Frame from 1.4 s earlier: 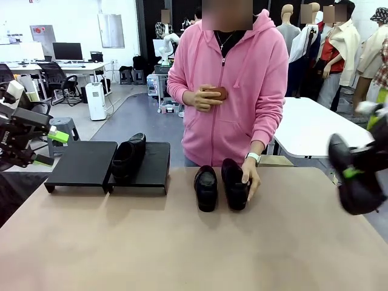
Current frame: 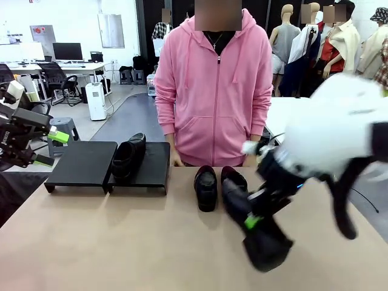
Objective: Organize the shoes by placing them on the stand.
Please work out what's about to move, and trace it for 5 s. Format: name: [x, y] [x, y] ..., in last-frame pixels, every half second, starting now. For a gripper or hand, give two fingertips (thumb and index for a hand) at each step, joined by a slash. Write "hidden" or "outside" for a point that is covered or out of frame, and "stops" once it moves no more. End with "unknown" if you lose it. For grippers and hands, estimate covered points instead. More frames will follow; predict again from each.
black leather shoe with strap: [255, 226] [224, 231] [194, 237] [175, 241] stops
hand on the left: [183, 166]/[178, 173] outside outside outside outside outside [192, 170]/[188, 176] [189, 169]/[185, 176] [184, 168]/[180, 175] stops
hand on the right: [244, 169]/[248, 176] outside outside outside outside outside [255, 172]/[259, 179] [253, 170]/[256, 178] [249, 168]/[253, 175] stops
robot's left gripper: [66, 140]/[53, 161] [66, 140]/[53, 161] [66, 140]/[53, 161] [66, 140]/[53, 161] [65, 140]/[53, 161] [65, 140]/[52, 161] [65, 140]/[52, 161] [65, 140]/[52, 161] [65, 140]/[52, 161] [67, 140]/[54, 161] [150, 183]/[121, 198]
robot's right gripper: [254, 222]/[253, 222] [191, 237]/[190, 238] [174, 231]/[173, 230] [176, 227]/[165, 226] [191, 211]/[168, 203] [288, 164]/[270, 146] [385, 162]/[369, 139] stops

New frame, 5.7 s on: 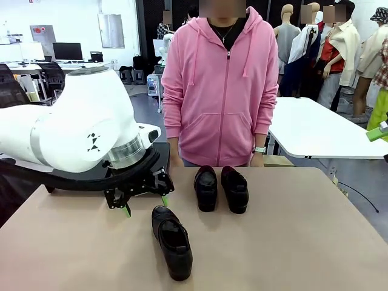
black leather shoe with strap: [173, 242] [173, 242] [172, 242] [172, 242] [172, 242] [172, 241] [172, 241] [172, 240] [159, 214] [151, 206] [149, 183]
robot's left gripper: [165, 204]/[131, 213] [159, 225]/[125, 236] [159, 230]/[129, 242] [167, 230]/[136, 240] [168, 235]/[136, 243] [165, 235]/[143, 241] [158, 240]/[152, 241] [160, 238]/[158, 238] [149, 215]/[147, 215] [139, 215]/[137, 215] [133, 176]/[132, 176]

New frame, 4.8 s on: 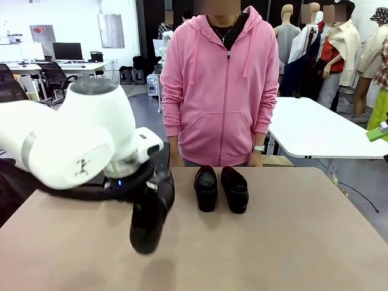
black leather shoe with strap: [152, 209] [144, 145] [151, 145] [152, 145] [149, 159] stops
robot's left gripper: [140, 208]/[138, 208] [133, 146]/[132, 146] [141, 145]/[140, 145] [142, 148]/[141, 148] [147, 145]/[137, 145] [162, 145]/[139, 144] [157, 190]/[130, 189] [93, 165]/[71, 178] [32, 127]/[20, 154] [33, 124]/[20, 150] [32, 124]/[18, 151]

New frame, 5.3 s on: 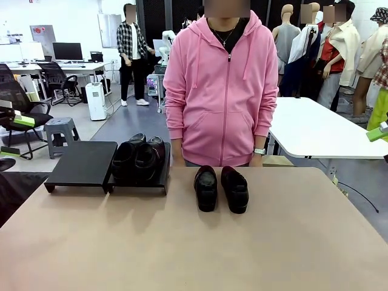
black leather shoe with grey insole: [206, 189] [206, 189] [206, 189] [206, 189] [206, 189] [206, 189] [206, 189] [205, 187] [204, 181] [202, 174] [202, 170]
robot's right gripper: [381, 161]/[365, 139] [253, 170]/[227, 161] [242, 173]/[217, 165] [233, 179]/[208, 174] [219, 175]/[195, 171] [223, 175]/[199, 171] [226, 181]/[202, 176] [223, 186]/[205, 182] [218, 189]/[212, 188] [217, 187]/[216, 187] [214, 167]/[213, 167]

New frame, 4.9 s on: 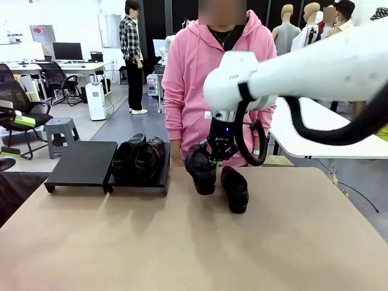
black leather shoe with grey insole: [201, 169] [206, 171] [201, 185] [192, 202] [180, 219] [154, 235] [144, 242] stops
hand on the left: [184, 169]/[181, 176] [184, 169]/[181, 176] [184, 169]/[181, 176] [184, 169]/[181, 176] [184, 169]/[180, 176] [183, 169]/[179, 176] [181, 169]/[177, 176] [180, 169]/[176, 176] [178, 169]/[174, 175] [177, 167]/[172, 174] [177, 166]/[173, 172]
robot's right gripper: [216, 170]/[216, 170] [217, 177]/[216, 176] [222, 184]/[221, 184] [217, 187]/[216, 186] [188, 236]/[187, 236] [164, 250]/[162, 250] [154, 247]/[144, 244] [180, 230]/[153, 219] [313, 193]/[286, 164] [368, 188]/[353, 158] [370, 190]/[353, 159]

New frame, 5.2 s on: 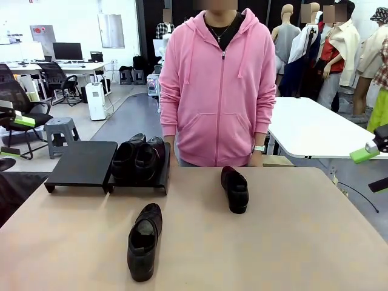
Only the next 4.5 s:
black leather shoe with grey insole: [144, 242] [144, 242] [144, 242] [144, 242] [144, 242] [144, 242] [144, 242] [144, 242] [144, 242] [138, 236]
hand on the right: [249, 166]/[253, 173] [256, 167]/[261, 173] [252, 167]/[257, 173] [246, 167]/[251, 173] [241, 167]/[245, 173] [244, 167]/[248, 173] [249, 167]/[254, 173] [257, 167]/[261, 173] stops
robot's left gripper: [32, 124]/[19, 151] [32, 124]/[19, 151] [96, 149]/[71, 169] [170, 218]/[135, 221] [167, 210]/[132, 215] [173, 227]/[141, 231] [172, 241]/[142, 243] [166, 240]/[149, 242] [158, 241]/[157, 241] [153, 234]/[151, 234]

